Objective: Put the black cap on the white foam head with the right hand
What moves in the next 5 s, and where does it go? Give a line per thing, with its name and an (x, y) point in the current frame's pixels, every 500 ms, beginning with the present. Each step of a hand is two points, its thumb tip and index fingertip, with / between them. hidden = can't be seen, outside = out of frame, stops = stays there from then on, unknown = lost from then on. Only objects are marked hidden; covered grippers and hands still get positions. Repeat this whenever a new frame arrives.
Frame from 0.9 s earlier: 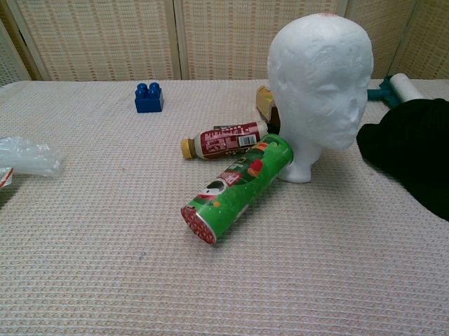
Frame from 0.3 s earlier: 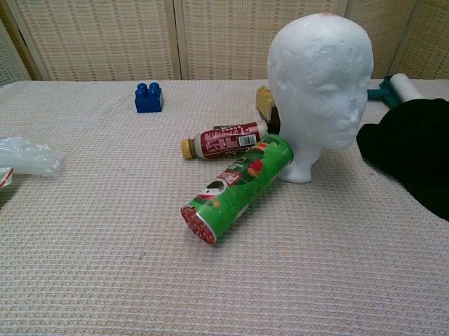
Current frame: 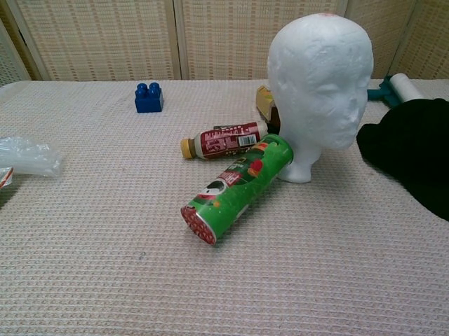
black baseball cap: (420, 153) (420, 153) (420, 153) (420, 153) (419, 152) (419, 149) (417, 130) (415, 114) (414, 107) (411, 94) (405, 50)

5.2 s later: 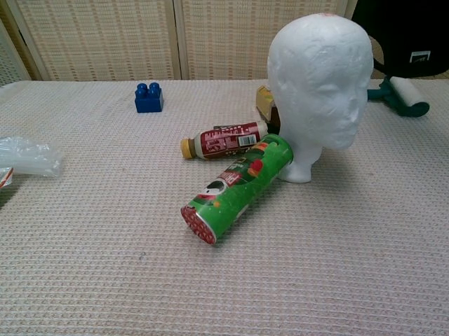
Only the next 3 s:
black baseball cap: (403, 29) (341, 1) (338, 10) (341, 32) (342, 48) stops
right black robot hand: outside outside (425, 7)/(417, 0) (425, 49)/(413, 25) (432, 76)/(412, 41) outside outside

